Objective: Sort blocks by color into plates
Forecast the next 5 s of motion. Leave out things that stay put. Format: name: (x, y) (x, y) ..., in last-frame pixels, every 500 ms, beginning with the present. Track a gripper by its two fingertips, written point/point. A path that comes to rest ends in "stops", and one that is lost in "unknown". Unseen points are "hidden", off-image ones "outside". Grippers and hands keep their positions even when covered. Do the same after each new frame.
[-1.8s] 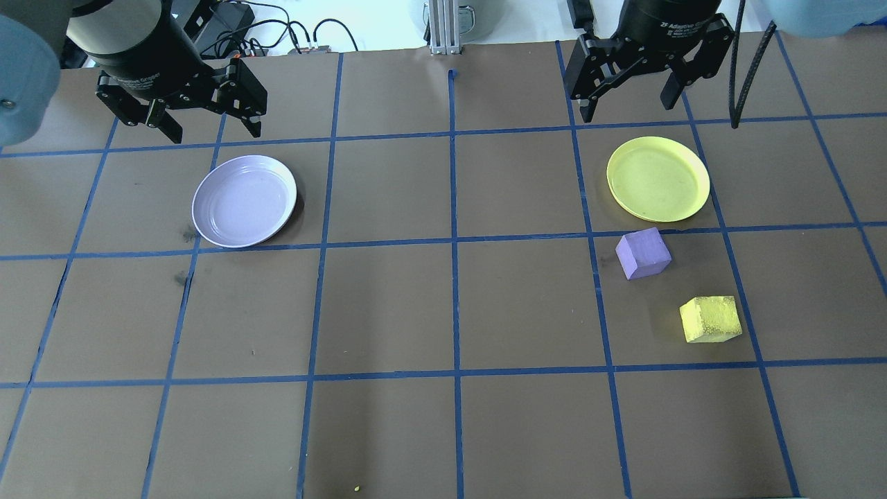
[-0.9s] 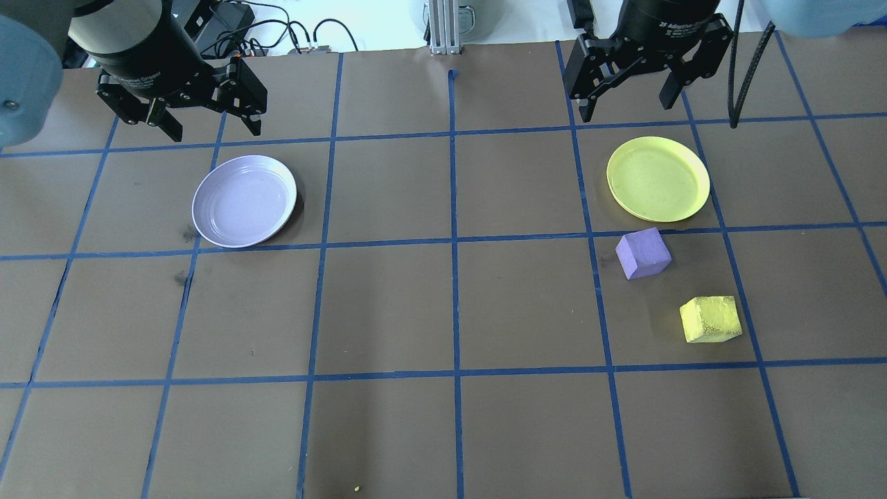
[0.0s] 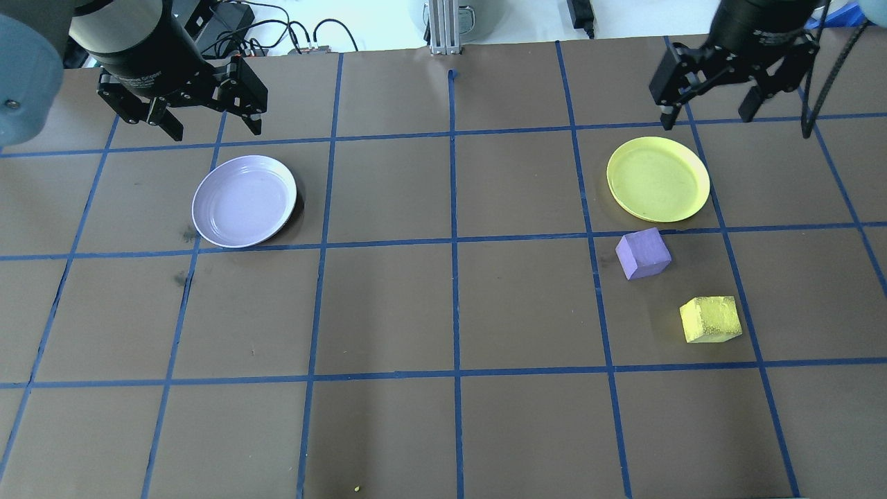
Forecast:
yellow block: (711, 319) (711, 319) (709, 319) (709, 316) (713, 295) (711, 245) (685, 195) (667, 179) stops
robot's right gripper: (707, 166)/(779, 161) (713, 278)/(776, 276) (695, 321)/(738, 321) (700, 321)/(723, 321) (707, 292)/(734, 292) (696, 222)/(725, 220) (659, 184)/(688, 180) (653, 180)/(681, 177) (644, 176)/(694, 169) (635, 183)/(685, 177) (621, 224)/(671, 216)

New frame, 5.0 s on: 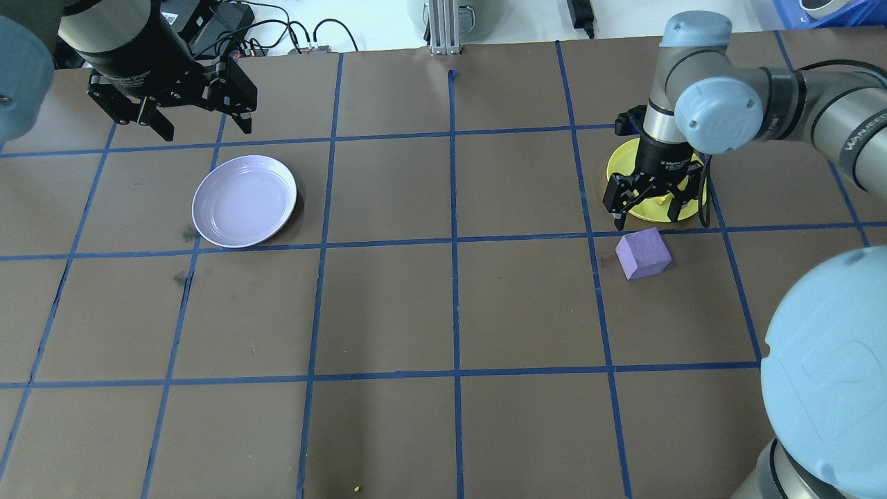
purple block: (643, 254) (643, 254) (637, 251) (612, 242) (538, 223) (470, 236) (413, 256) (386, 276) (378, 273) stops
robot's left gripper: (174, 135)/(246, 128) (173, 135)/(246, 128) (172, 134)/(245, 127) (172, 134)/(245, 127) (173, 134)/(245, 127) (173, 133)/(245, 126) (173, 132)/(246, 126) (174, 133)/(246, 127) (175, 134)/(247, 128) (199, 163)/(267, 152) (264, 197)/(321, 172)
robot's right gripper: (621, 225)/(671, 218) (627, 264)/(658, 258) (636, 267)/(647, 265) (608, 258)/(621, 257) (529, 233)/(543, 234) (460, 242)/(476, 244) (396, 266)/(417, 268) (358, 278)/(412, 281) (380, 244)/(434, 246) (484, 187)/(543, 189) (595, 160)/(667, 167)

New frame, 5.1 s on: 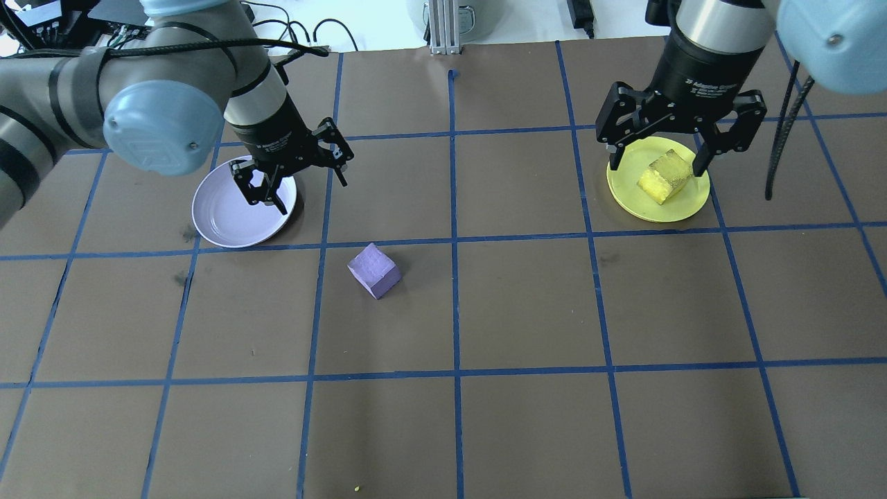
purple block: (374, 270) (374, 270) (374, 270) (374, 270) (374, 271) (369, 264) (344, 235) (250, 169) (218, 164) (231, 178) (247, 182)
robot's left gripper: (283, 208)/(339, 182) (319, 240)/(371, 216) (332, 263)/(380, 242) (343, 273)/(391, 254) (366, 278)/(379, 273) (372, 269)/(372, 269) (344, 233)/(344, 233) (247, 168)/(247, 168) (220, 166)/(222, 166) (210, 178)/(256, 178) (201, 167)/(250, 167)
robot's right gripper: (614, 164)/(691, 170) (639, 179)/(724, 183) (640, 185)/(726, 190) stops

